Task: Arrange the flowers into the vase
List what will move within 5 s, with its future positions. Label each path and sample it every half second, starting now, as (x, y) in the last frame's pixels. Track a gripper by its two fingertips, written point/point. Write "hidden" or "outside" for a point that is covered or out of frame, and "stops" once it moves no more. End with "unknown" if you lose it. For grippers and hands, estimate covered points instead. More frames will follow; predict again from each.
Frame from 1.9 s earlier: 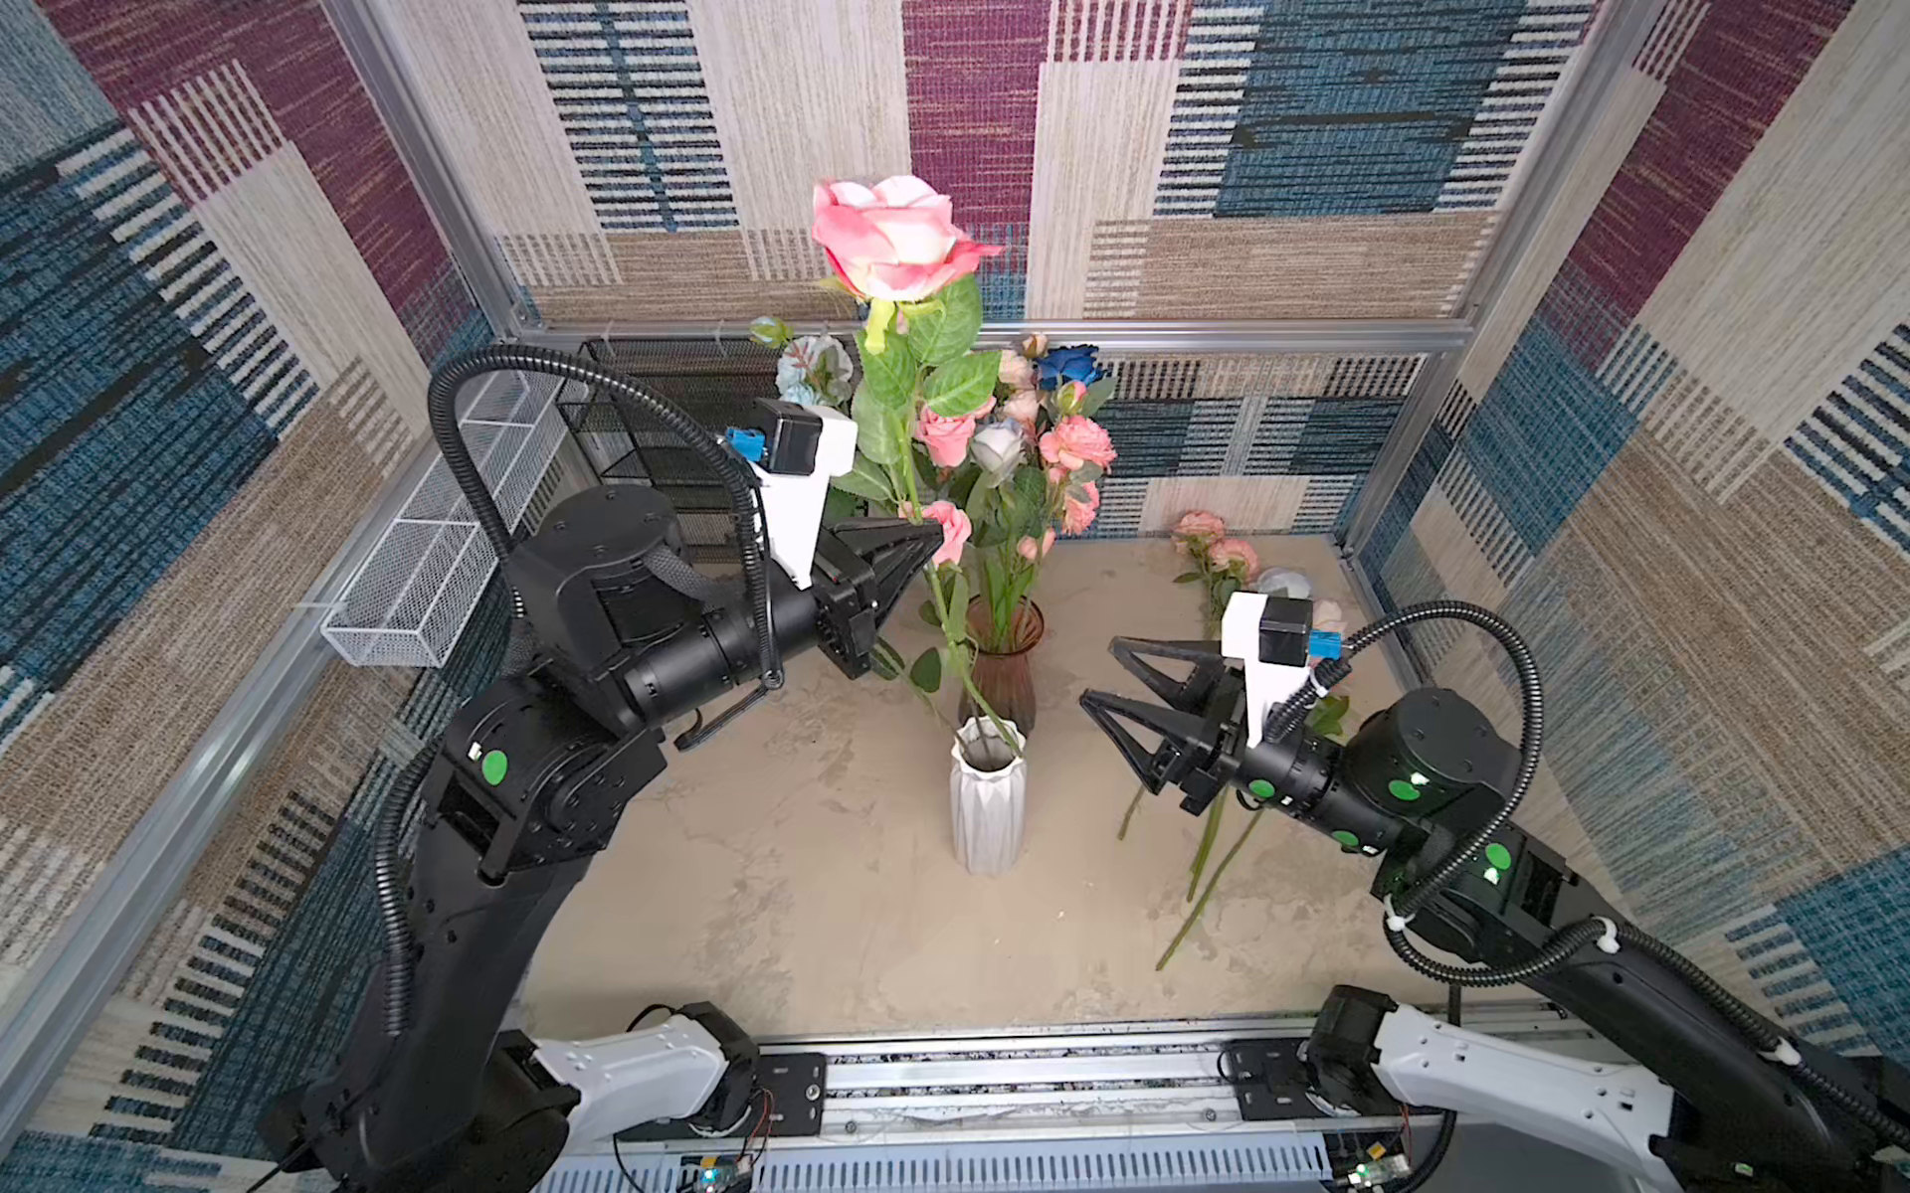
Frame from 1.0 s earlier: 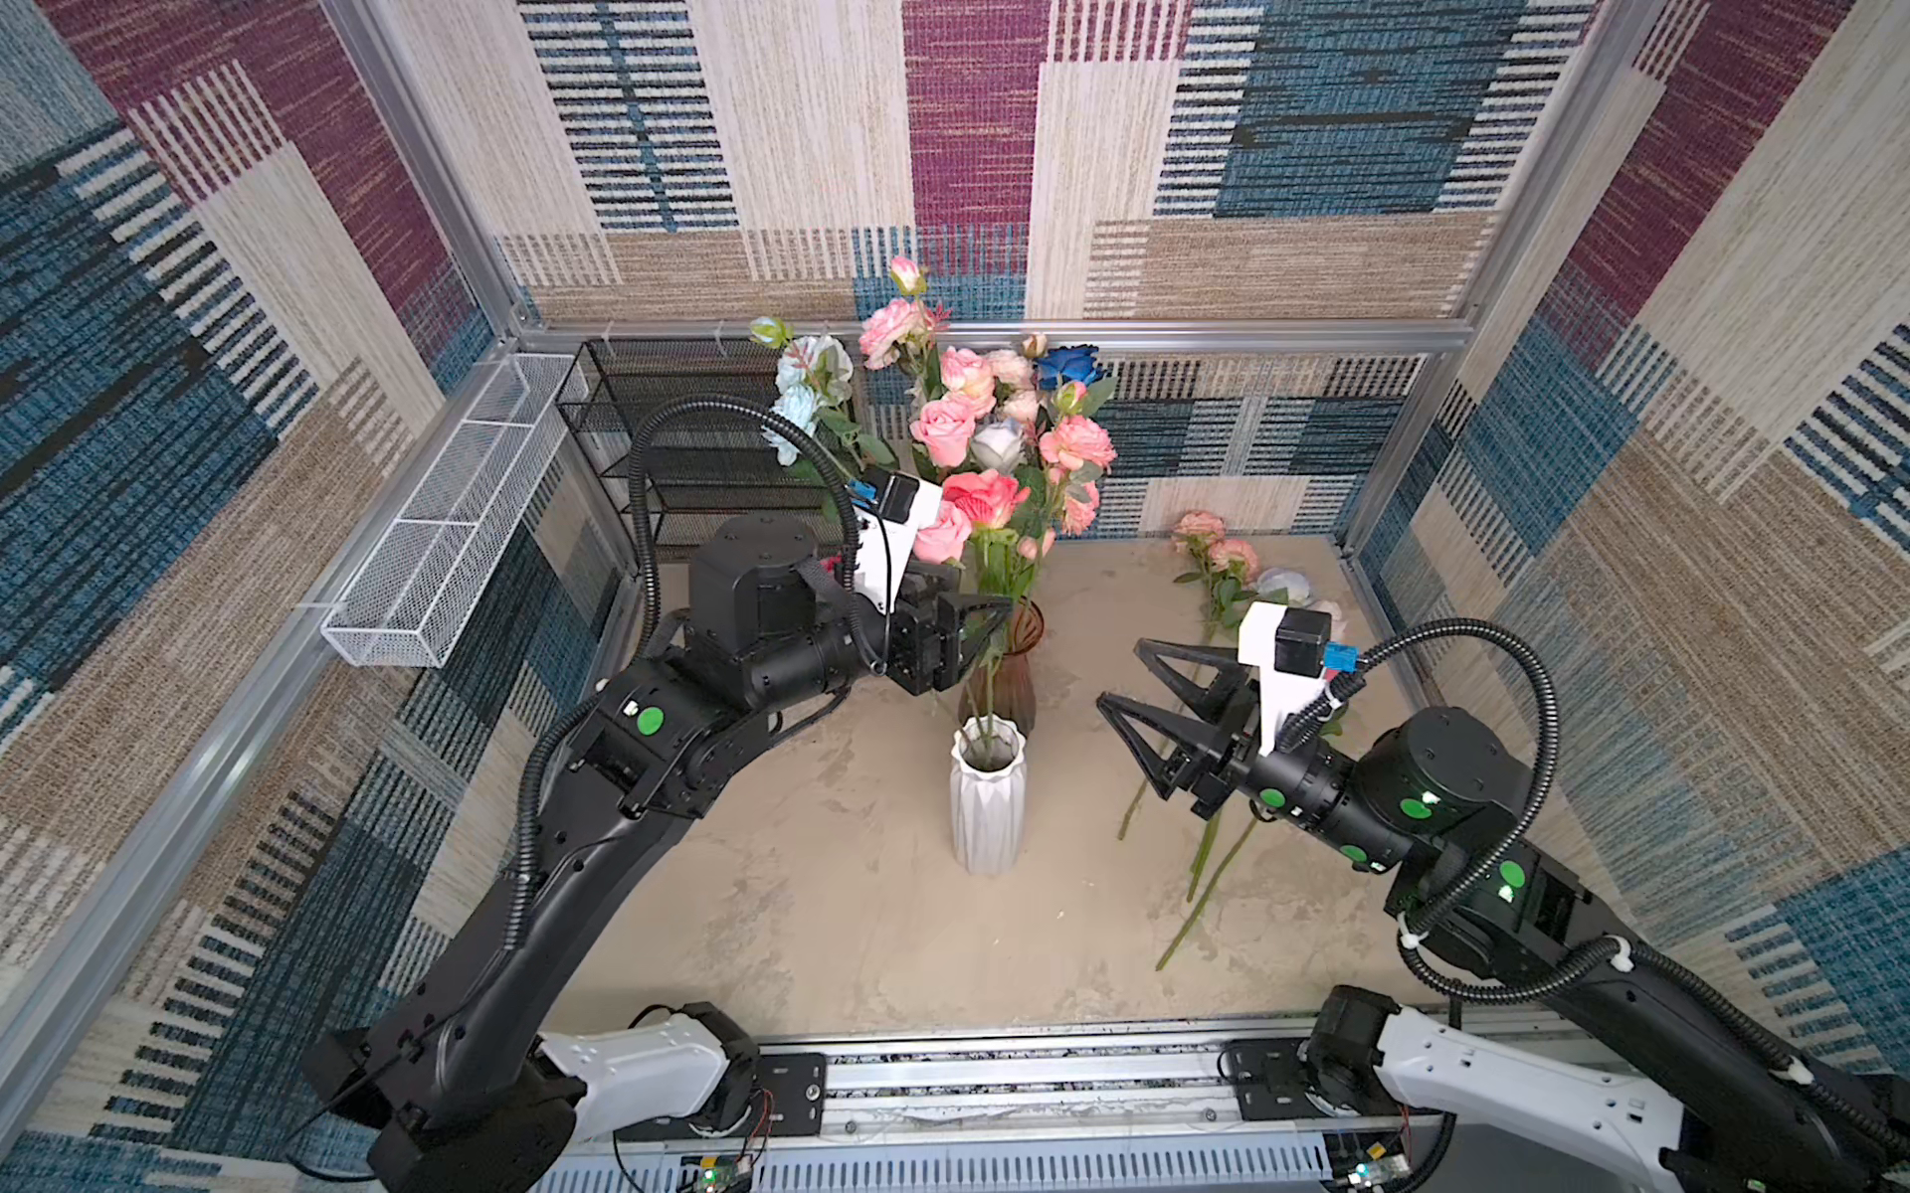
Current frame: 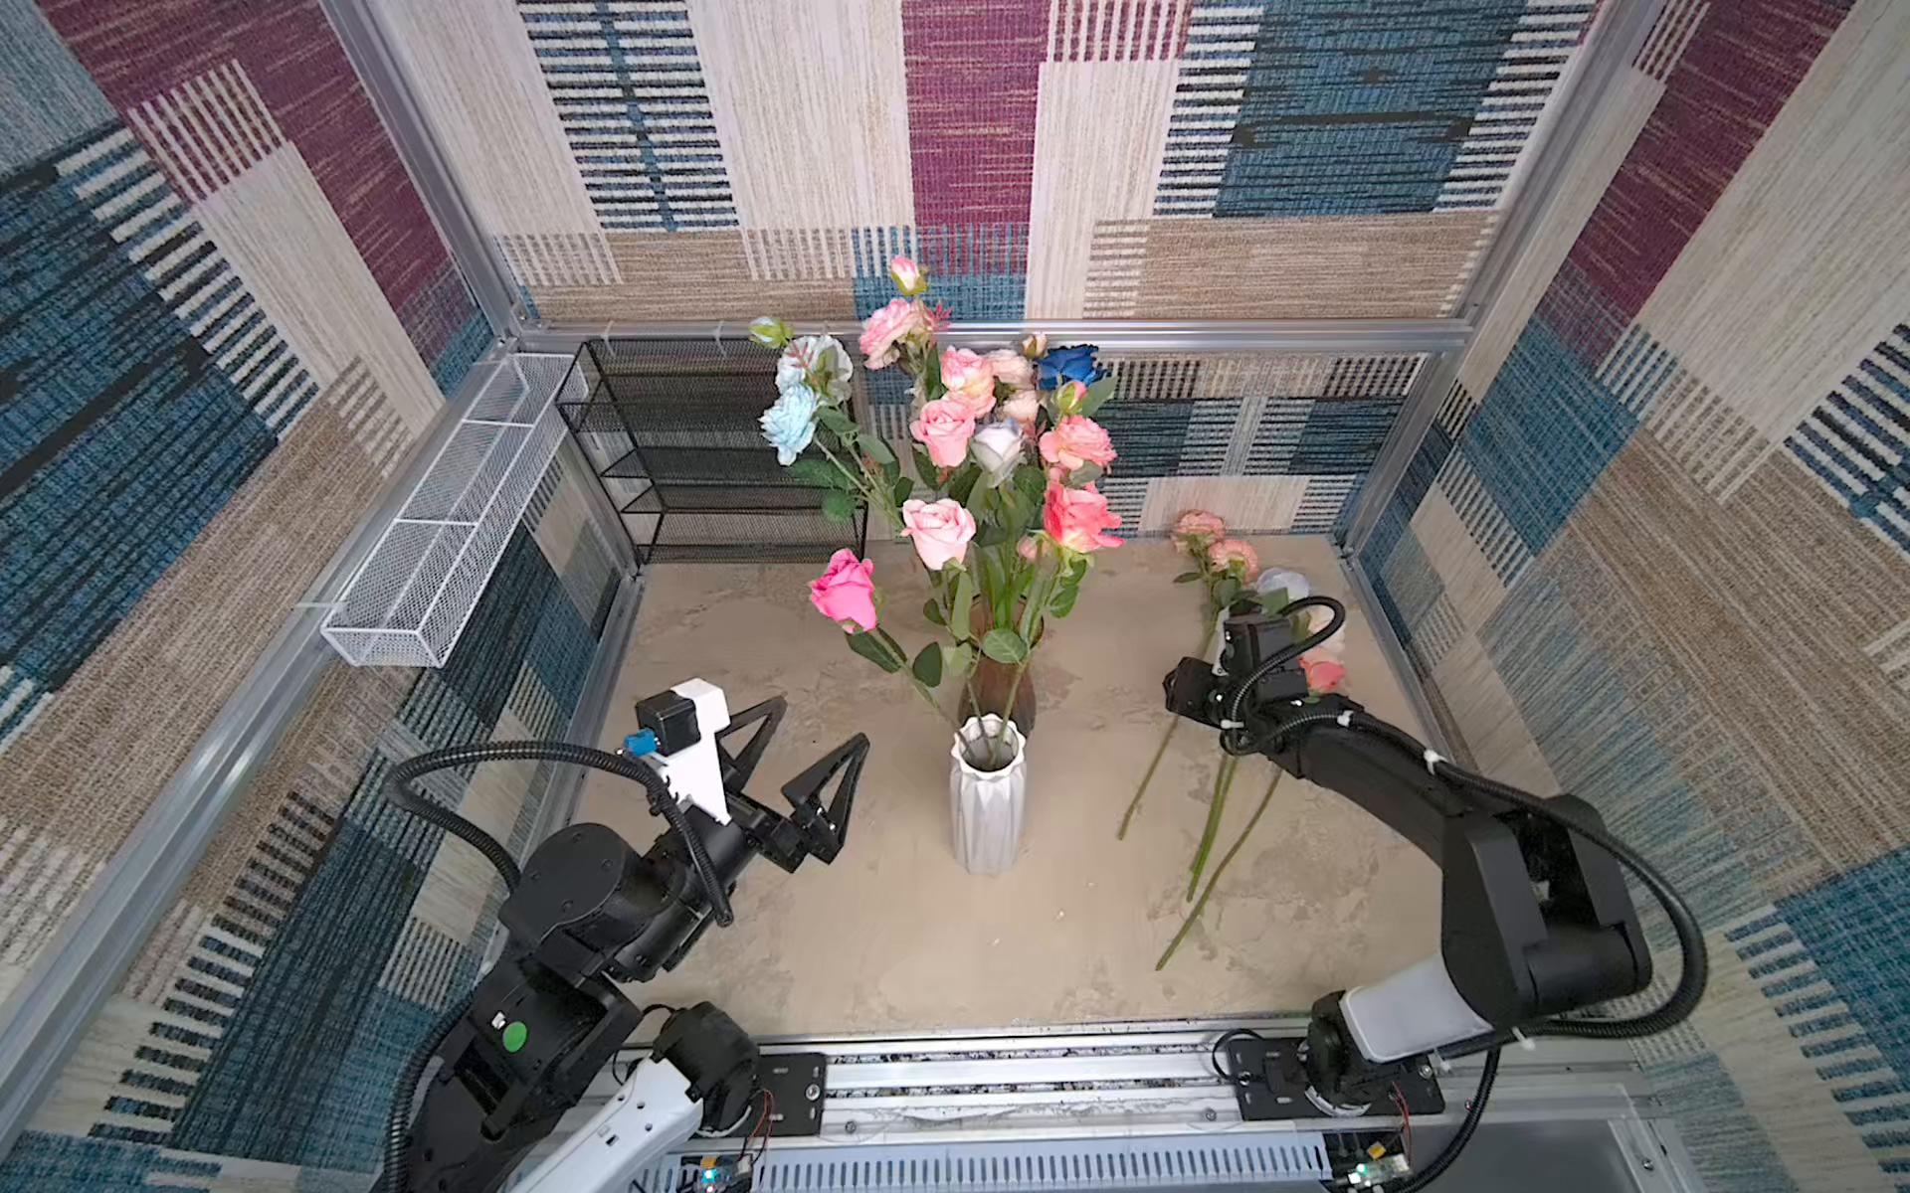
peach double-bloom flower with bud: (1197, 653) (1199, 655) (1210, 636) (1260, 559) (1238, 494) (1059, 508) (984, 497) (948, 396) (936, 349) (1015, 436) (1059, 535)
robot's left gripper: (786, 702)/(865, 738) (775, 734)/(852, 757) (782, 725)/(859, 749) (823, 677)/(898, 718) (937, 610)/(988, 663) (1006, 593)/(1033, 640) (1028, 609)/(1031, 616) (978, 552)/(982, 557) (927, 496)/(933, 501) (989, 548)/(993, 553) (977, 593)/(1019, 626)
robot's right gripper: (1165, 680)/(1200, 692) (1184, 671)/(1211, 685) (1202, 666)/(1205, 668) (1230, 619)/(1233, 620) (1212, 615)/(1214, 613) (1075, 676)/(1075, 672) (1024, 688)/(1025, 683) (1081, 697)/(1096, 645) (1114, 693)/(1133, 642) stops

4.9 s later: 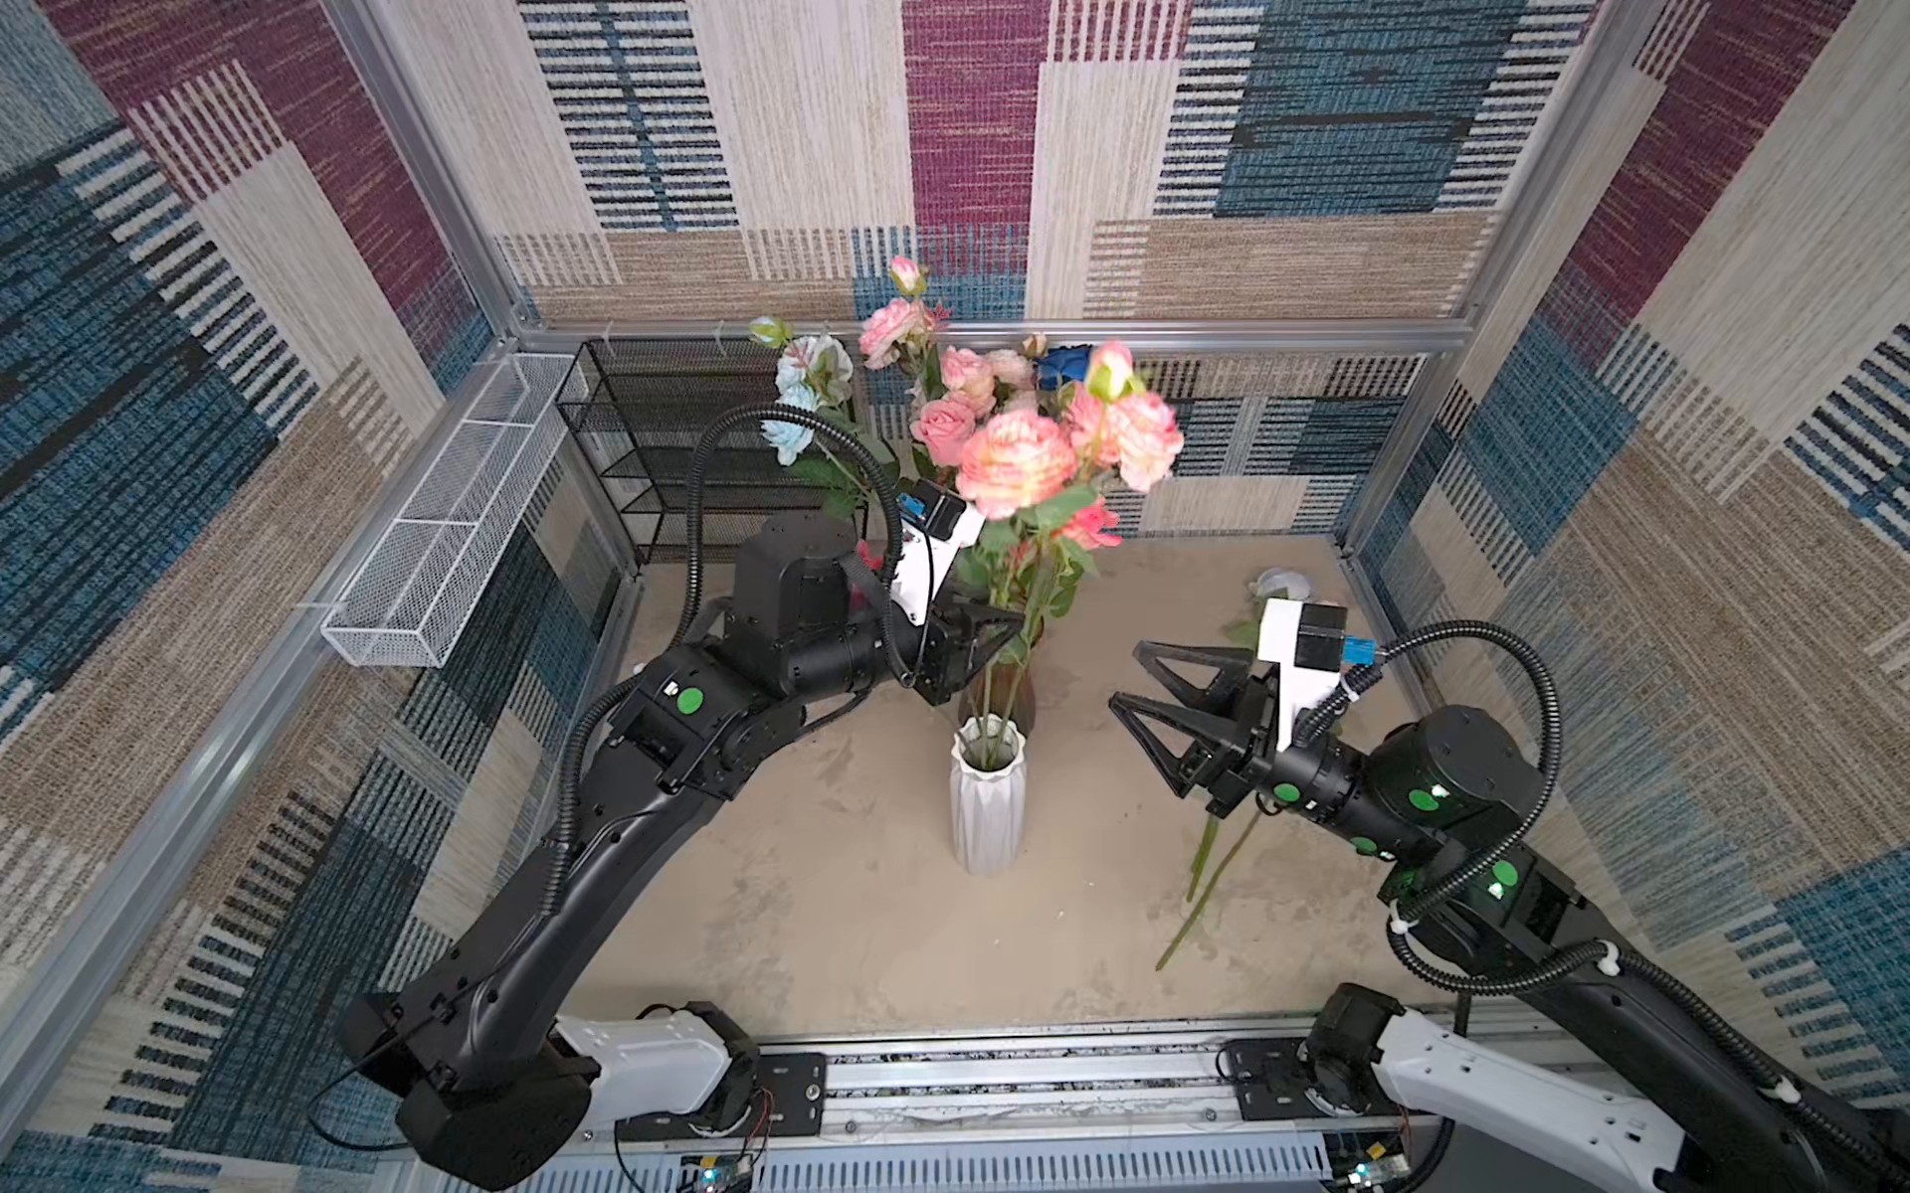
coral red rose: (1038, 608) (1036, 608) (1015, 603) (1000, 599) stops
peach double-bloom flower with bud: (1047, 528) (1092, 556) (1067, 546) (1047, 537) stops
cream rose: (1256, 731) (1256, 731) (1256, 731) (1256, 731) (1258, 726) (1270, 691) (1283, 657) (1246, 558) (1167, 443) (1048, 394) (973, 468)
robot's left gripper: (992, 599)/(1021, 622) (937, 563)/(995, 613) (840, 665)/(905, 708) (835, 712)/(909, 743) (838, 720)/(910, 752) (836, 721)/(909, 753) (835, 720)/(908, 752) (823, 706)/(898, 739) stops
robot's right gripper: (1112, 699)/(1134, 652) (1104, 708)/(1130, 662) (1079, 769)/(1111, 739) (1194, 740)/(1230, 757) (1251, 700)/(1278, 723) (1262, 696)/(1267, 700) (1277, 642)/(1281, 645) (1269, 560)/(1272, 561) (1113, 509)/(1115, 505) (1009, 443)/(1012, 438) (934, 523)/(937, 519)

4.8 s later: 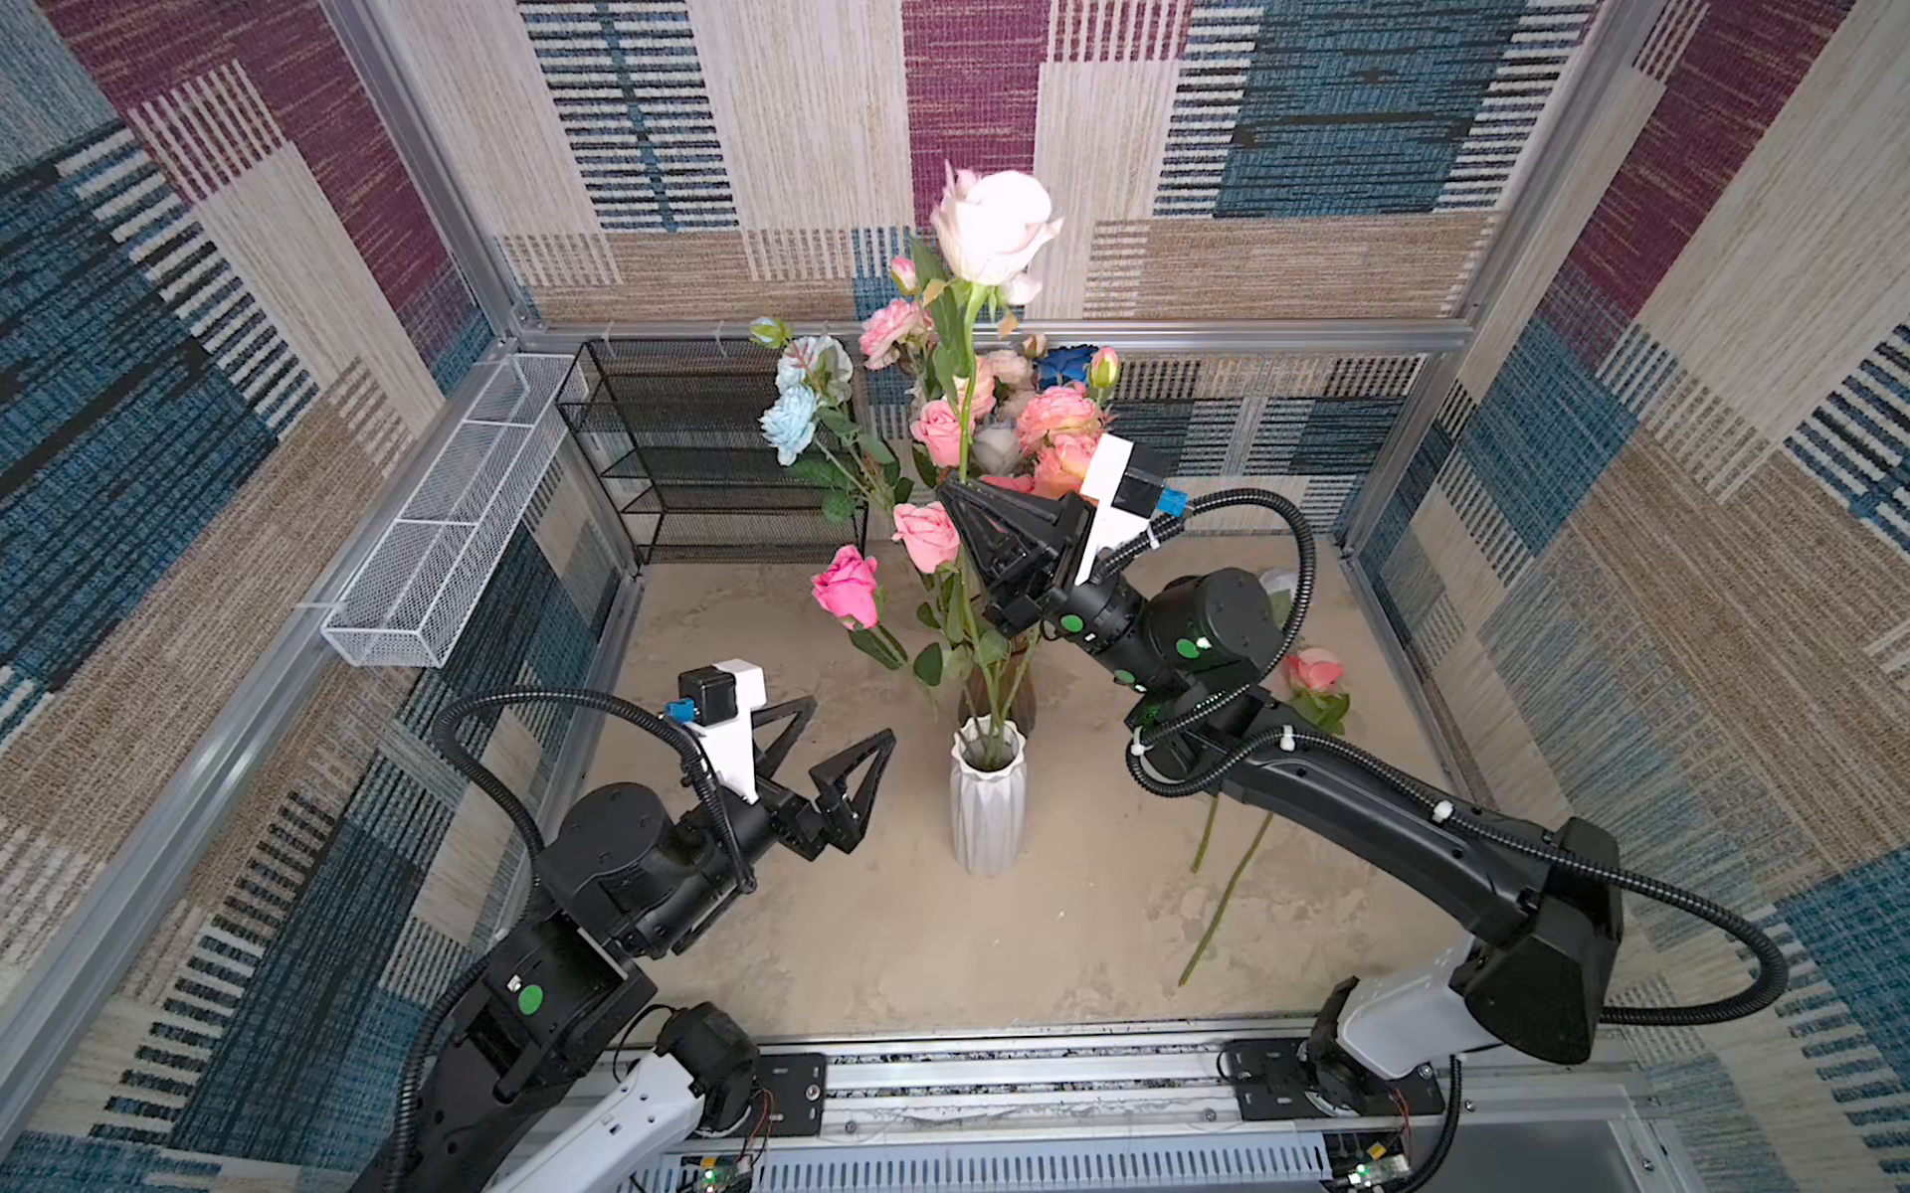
cream rose: (976, 435) (968, 533) (961, 611) stops
pale blue rose: (1245, 707) (1245, 707) (1245, 707) (1245, 707) (1245, 707) (1245, 707) (1240, 707) (1221, 695) (1193, 642) (1170, 555) (1146, 468)
robot's right gripper: (944, 485)/(946, 481) (946, 601)/(967, 569) (1010, 706)/(1029, 660) (1080, 688)/(1114, 687) (1200, 660)/(1230, 678) (1240, 643)/(1269, 662) (1252, 650)/(1262, 656) (1233, 628)/(1236, 630) (1203, 599)/(1206, 600) (1203, 549)/(1207, 549) (1125, 453)/(1128, 450)

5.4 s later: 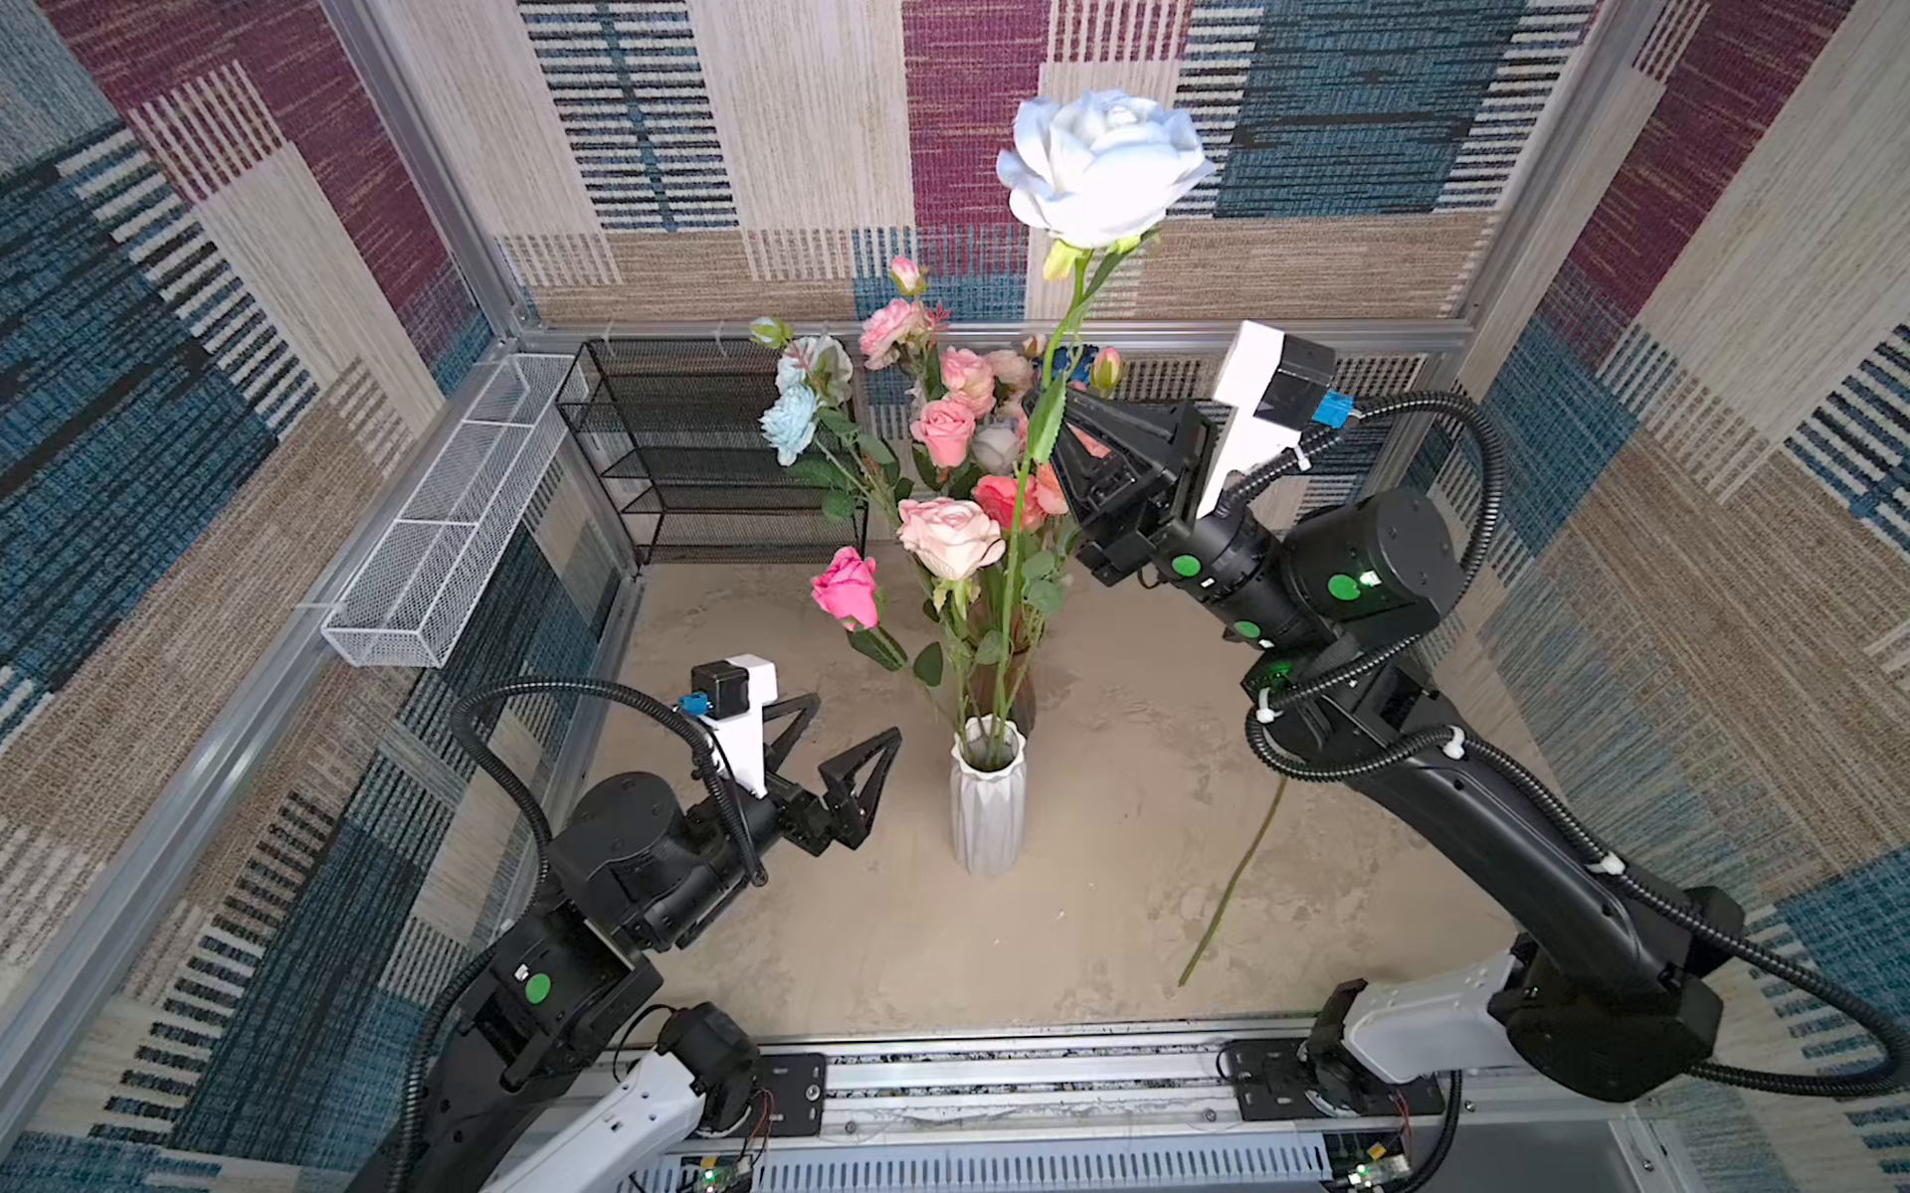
pale blue rose: (1059, 382) (994, 525) (988, 588) (1024, 615) stops
salmon pink rose: (1271, 802) (1271, 802) (1271, 802) (1271, 802) (1271, 802) (1271, 802) (1271, 802) (1259, 790) (1225, 726) (1229, 650) (1183, 614)
robot's left gripper: (819, 699)/(897, 733) (819, 701)/(897, 736) (823, 703)/(901, 736) (825, 701)/(903, 735) (830, 707)/(907, 742) (827, 710)/(903, 747) (827, 715)/(900, 758) (824, 716)/(897, 760) (833, 713)/(906, 754) (833, 699)/(905, 747) (901, 699)/(951, 768)
robot's right gripper: (1029, 395)/(1031, 391) (982, 541)/(984, 538) (978, 620)/(987, 609) (1014, 680)/(1041, 649) (1064, 699)/(1100, 691) (1231, 720)/(1269, 747) (1277, 754)/(1311, 779) (1283, 750)/(1285, 751) (1239, 671)/(1242, 673) (1233, 599)/(1235, 599) (1162, 595)/(1162, 592)

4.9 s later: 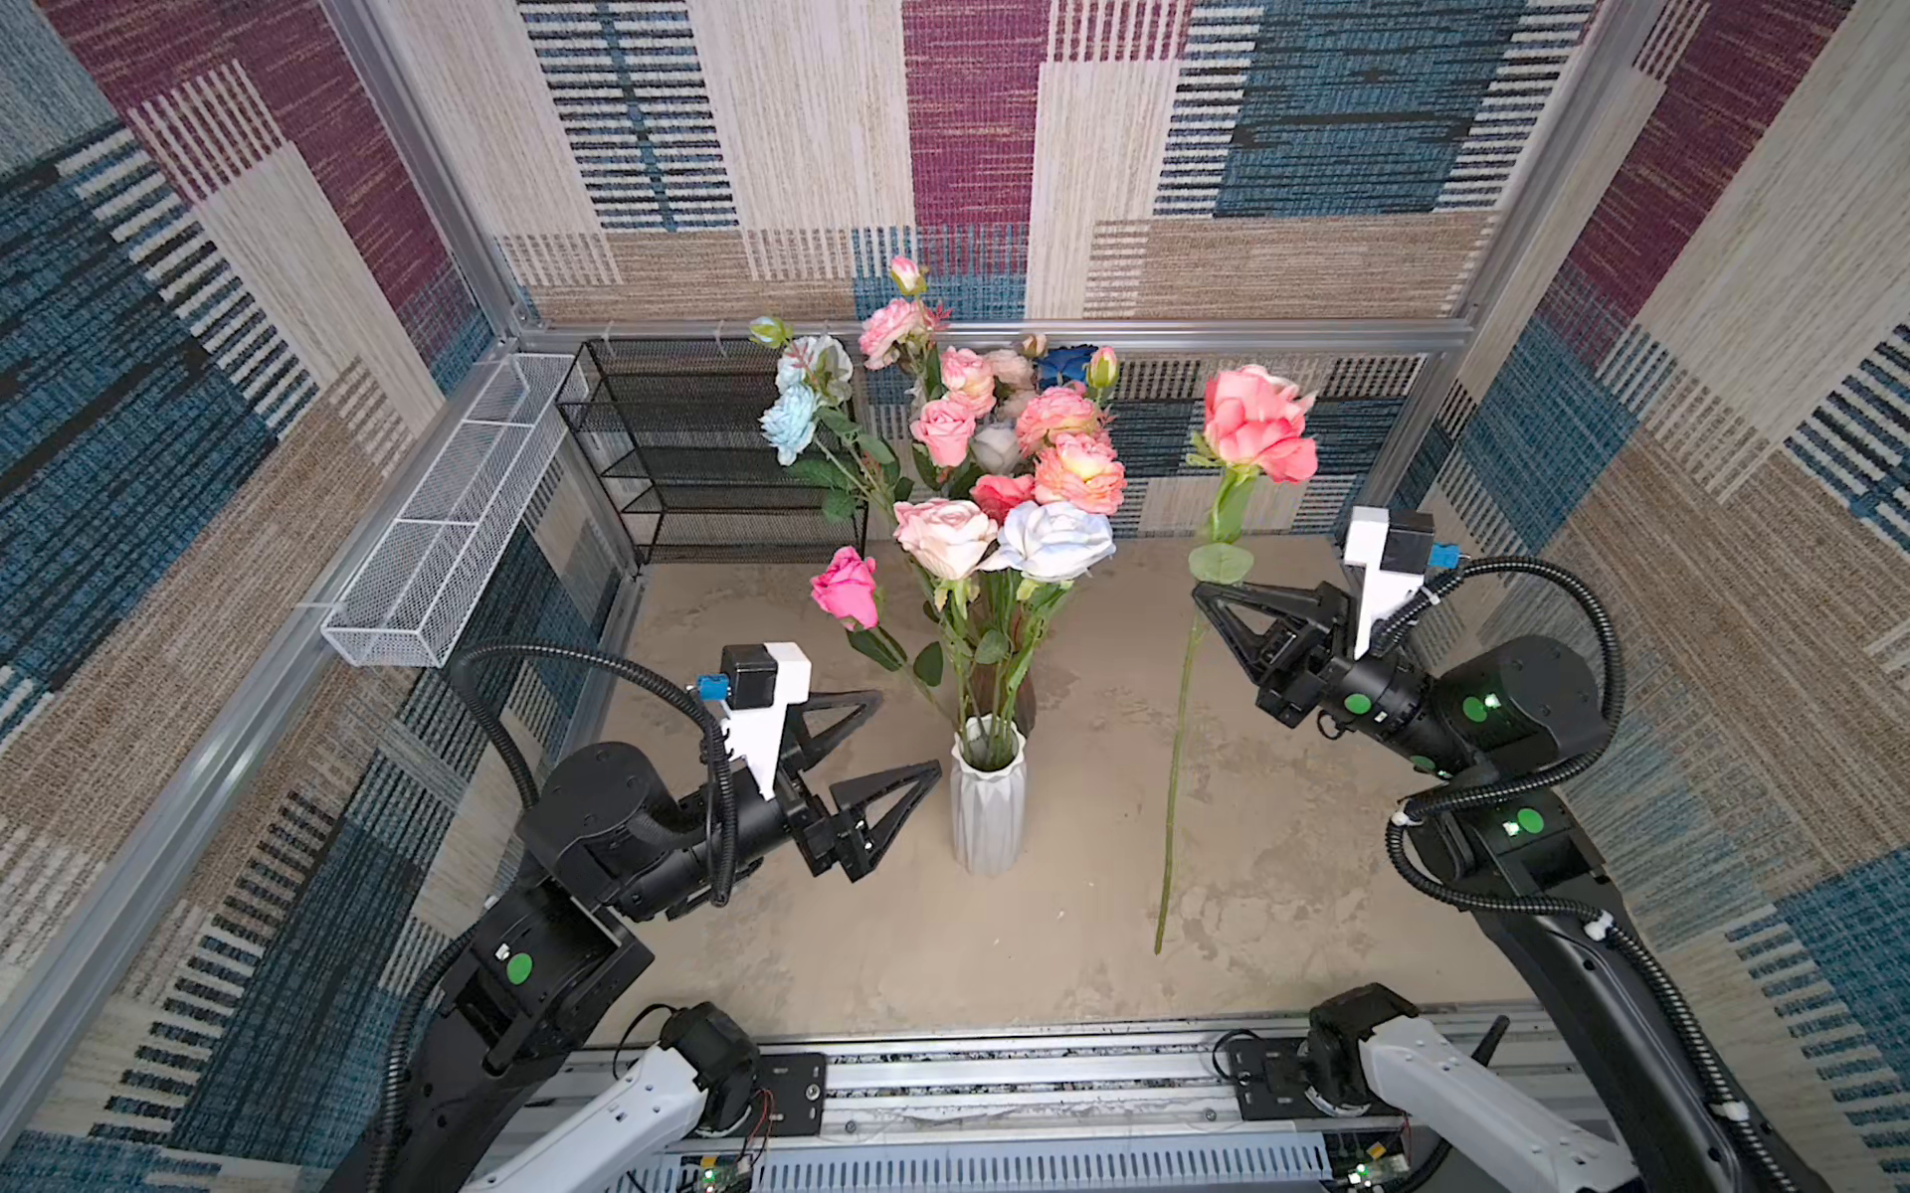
salmon pink rose: (1215, 611) (1057, 622) (983, 619) (967, 561) (971, 493) (1002, 509) (1003, 635) (976, 656) (902, 684) (890, 662) (883, 650)
robot's left gripper: (881, 699)/(938, 766) (978, 697)/(997, 760) (1001, 714)/(1005, 736) (971, 666)/(973, 671) (969, 564)/(972, 568) (985, 590)/(988, 594) (961, 586)/(1003, 633) (908, 576)/(974, 653) (731, 663)/(816, 720) (707, 719)/(796, 721) (702, 705)/(795, 683)
robot's right gripper: (1197, 589)/(1198, 586) (1015, 642)/(1015, 637) (970, 644)/(970, 639) (1078, 670)/(1091, 604) (1176, 659)/(1195, 597) (1184, 667)/(1204, 607) (1178, 669)/(1200, 606) (1156, 678)/(1189, 619) (1154, 702)/(1218, 664) (1115, 699)/(1194, 687) (1167, 666)/(1243, 681)

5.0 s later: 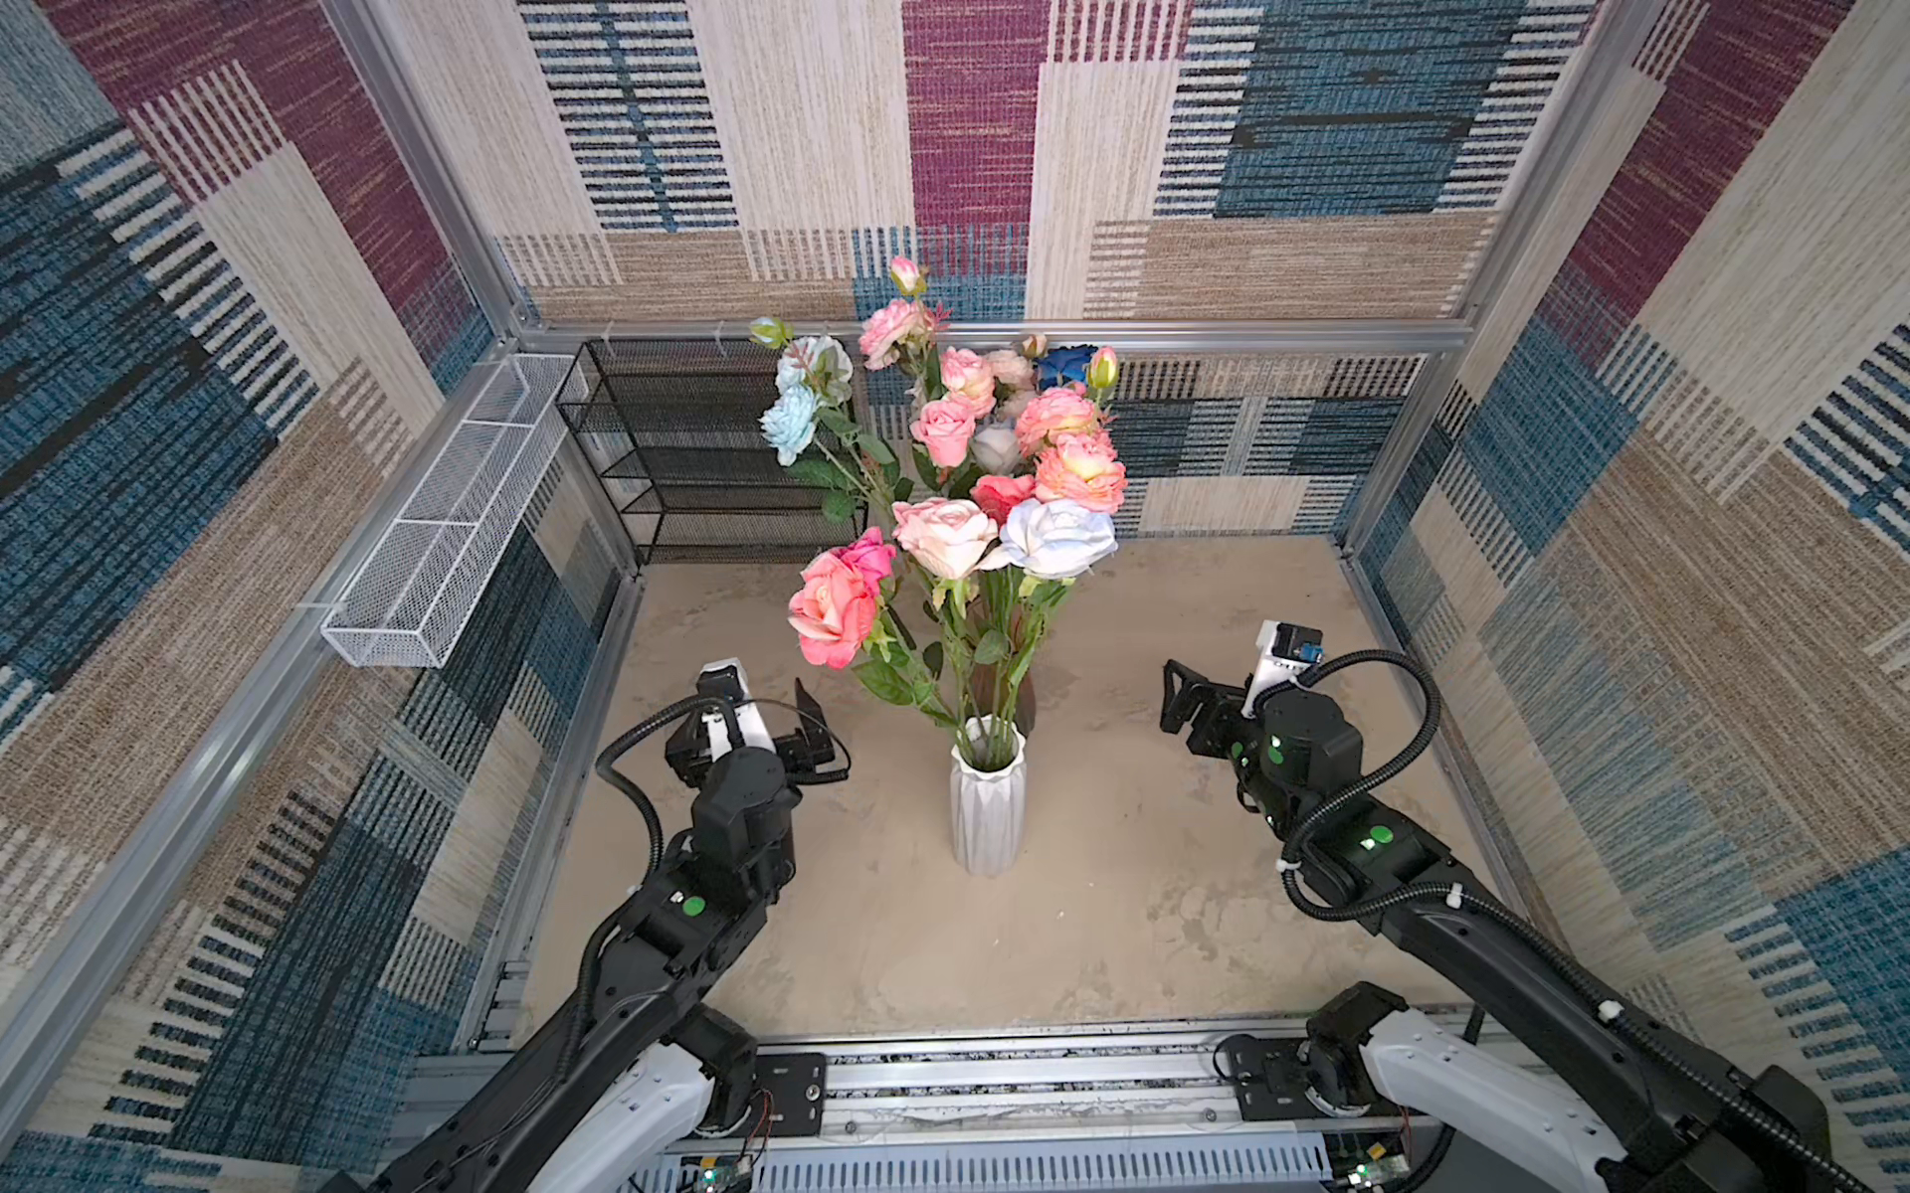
robot's left gripper: (702, 705)/(795, 683) (672, 711)/(752, 696) (688, 718)/(766, 707) stops
robot's right gripper: (1167, 666)/(1243, 681) (1183, 660)/(1258, 680) (1188, 654)/(1266, 673) (1261, 644)/(1342, 658) (1228, 698)/(1301, 700) stops

